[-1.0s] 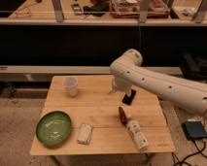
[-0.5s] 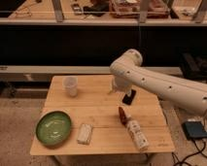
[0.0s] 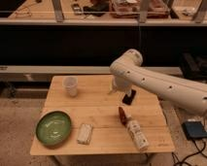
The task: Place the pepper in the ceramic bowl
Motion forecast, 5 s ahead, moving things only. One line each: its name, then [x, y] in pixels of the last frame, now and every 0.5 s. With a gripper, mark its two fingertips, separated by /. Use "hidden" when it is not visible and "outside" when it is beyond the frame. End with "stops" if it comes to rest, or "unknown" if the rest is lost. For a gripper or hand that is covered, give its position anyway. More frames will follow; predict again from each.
dark red pepper: [123, 116] [123, 116] [123, 116] [123, 116] [123, 116] [123, 116] [123, 117] [121, 118] [116, 115] [97, 108] [85, 110]
robot's right gripper: [128, 94]/[109, 93] [128, 94]/[109, 93] [128, 94]/[109, 93] [126, 102]/[108, 101] [126, 110]/[109, 110] [128, 110]/[112, 111] [127, 110]/[112, 113] [124, 112]/[112, 115] [116, 110]/[113, 110] [98, 104]/[96, 104] [76, 98]/[74, 98]

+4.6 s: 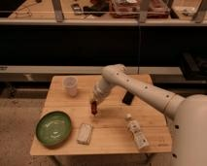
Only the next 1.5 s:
dark red pepper: [94, 107] [83, 111] [73, 115] [64, 119]
robot's right gripper: [93, 103]/[92, 102] [72, 98]/[71, 98] [64, 104]/[63, 104] [65, 115]/[55, 116]

